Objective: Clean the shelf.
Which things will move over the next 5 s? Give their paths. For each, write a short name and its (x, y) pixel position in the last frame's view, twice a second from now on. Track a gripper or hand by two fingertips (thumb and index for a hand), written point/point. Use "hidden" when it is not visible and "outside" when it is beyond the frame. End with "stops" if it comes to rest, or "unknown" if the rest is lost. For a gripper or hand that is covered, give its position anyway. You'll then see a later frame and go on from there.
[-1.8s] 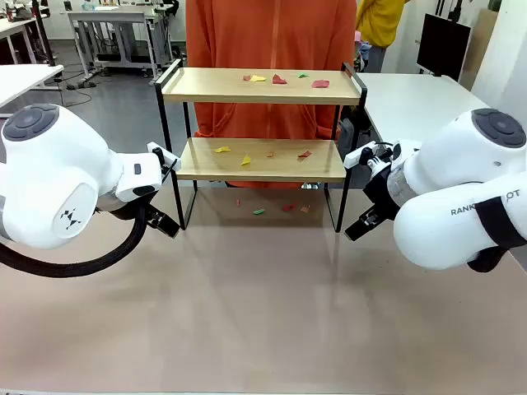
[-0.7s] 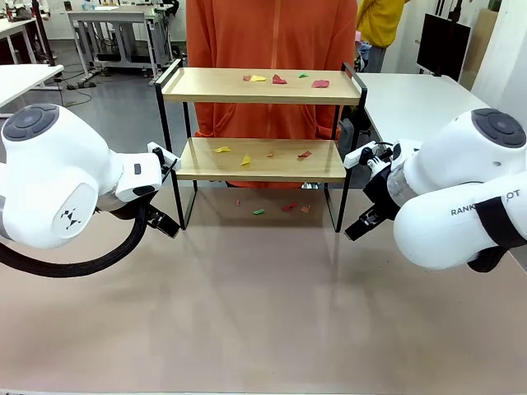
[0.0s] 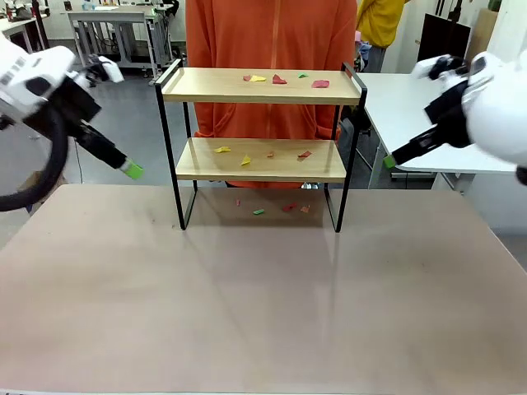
robot's left gripper: (135, 175)/(124, 161) (96, 169)/(105, 156) (96, 169)/(106, 156) (93, 166)/(100, 155) (84, 155)/(96, 148) (83, 159)/(97, 146) (84, 159)/(97, 142) (84, 156)/(96, 139) (82, 151)/(93, 133) stops
robot's right gripper: (419, 149)/(391, 162) (465, 154)/(450, 173) (466, 156)/(451, 176) (469, 155)/(454, 173) (464, 145)/(457, 164) (451, 152)/(450, 170) (448, 151)/(449, 167) (447, 146)/(449, 160) (448, 141)/(451, 155) stops

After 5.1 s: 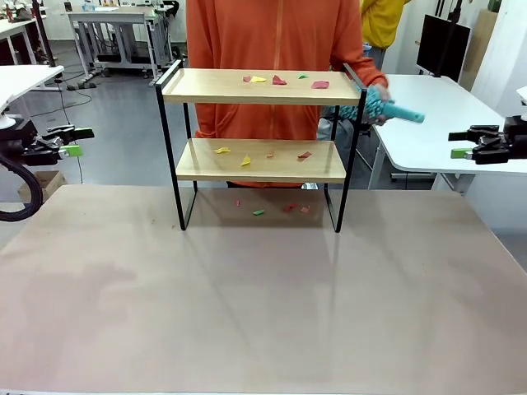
turquoise microfiber duster: (371, 109) (387, 93) (394, 81) (395, 76) stops
hand on the right: (385, 102)/(379, 121) (399, 91)/(391, 114) (406, 82)/(396, 105) (408, 76)/(397, 99) stops
robot's right gripper: (449, 140)/(452, 154) (449, 140)/(452, 154) (449, 140)/(452, 154) (459, 135)/(460, 145) (512, 77)/(499, 82) (508, 45)/(475, 45) (500, 50)/(467, 49) (495, 41)/(459, 40) (452, 61)/(411, 60) (441, 89)/(402, 90) (429, 103)/(404, 103)

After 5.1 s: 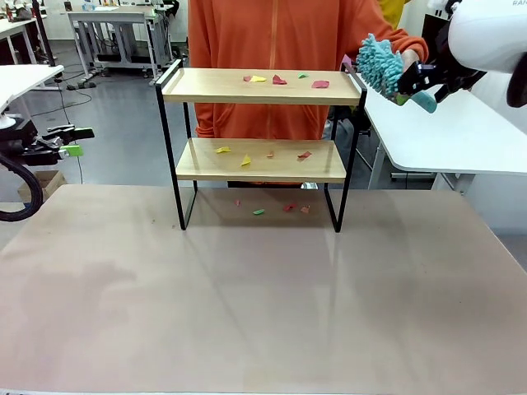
turquoise microfiber duster: (393, 72) (392, 72) (396, 73) (407, 77) (410, 80) (414, 81) (419, 83) (468, 138) (451, 218) (438, 246) (424, 273)
hand on the right: (406, 72)/(394, 99) (406, 73)/(394, 98) (411, 69)/(399, 98) (441, 111)/(408, 122) (360, 156)/(350, 165) outside outside outside outside outside outside
robot's right gripper: (427, 103)/(406, 103) (425, 102)/(409, 102) (426, 101)/(421, 101) (435, 101)/(429, 101) (435, 103)/(429, 103) (435, 103)/(429, 103) (453, 103)/(447, 103) outside outside (524, 213)/outside (520, 220)/(525, 224)

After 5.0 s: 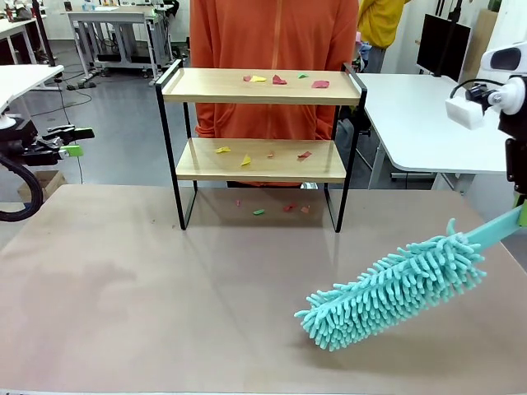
turquoise microfiber duster: (424, 273) (424, 273) (424, 273) (424, 273) (421, 271) (355, 211) (317, 185) (290, 171) (262, 157) (254, 153) (249, 152)
hand on the left: outside (278, 112)/(276, 122) (287, 126)/(290, 138) (291, 130)/(294, 142) (291, 130)/(295, 142) (272, 124)/(271, 134) outside outside outside outside outside
robot's right gripper: (520, 220)/(525, 224) (521, 219)/(525, 224) (521, 219)/(525, 224) (521, 219)/(525, 224) (521, 219)/(525, 224) (452, 186)/(453, 190) (366, 163)/(362, 165) (356, 164)/(350, 166) (314, 166)/(307, 168) (263, 171)/(255, 172) (244, 160)/(237, 160)

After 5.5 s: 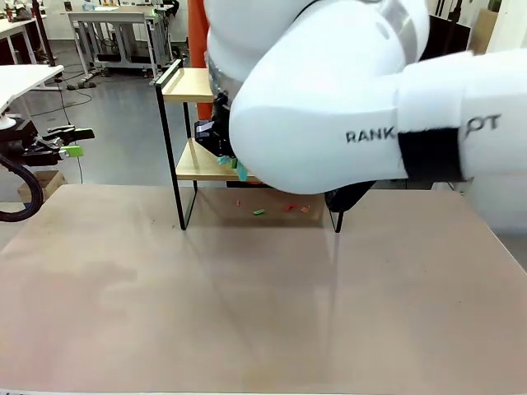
turquoise microfiber duster: (245, 150) (226, 149) (206, 148) (200, 157) (199, 159) (237, 159) (285, 159) (328, 157) (332, 157) (311, 159) (291, 161)
robot's right gripper: (242, 163)/(235, 162) (217, 168)/(210, 167) (193, 172)/(187, 171) (190, 185)/(184, 184) (190, 186)/(184, 185) (231, 186)/(225, 185) (280, 191)/(274, 189) (342, 196)/(336, 194) (348, 195)/(342, 194) (335, 185)/(328, 184) (329, 192)/(323, 193)

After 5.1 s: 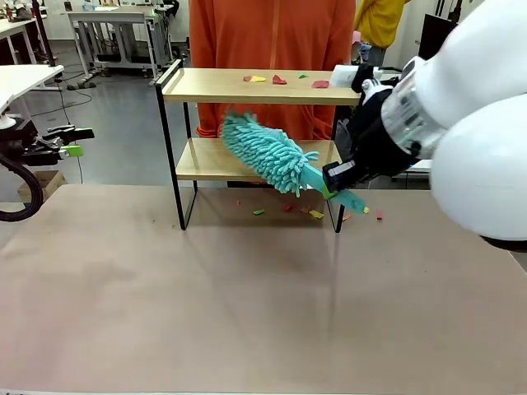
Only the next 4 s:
turquoise microfiber duster: (287, 161) (340, 224) (394, 286) (414, 312) (413, 312) (413, 312) (413, 312) (413, 312) (393, 296)
robot's right gripper: (330, 192)/(325, 193) (380, 223)/(376, 226) (511, 299)/(510, 304) outside outside outside outside outside (521, 308)/(519, 313)

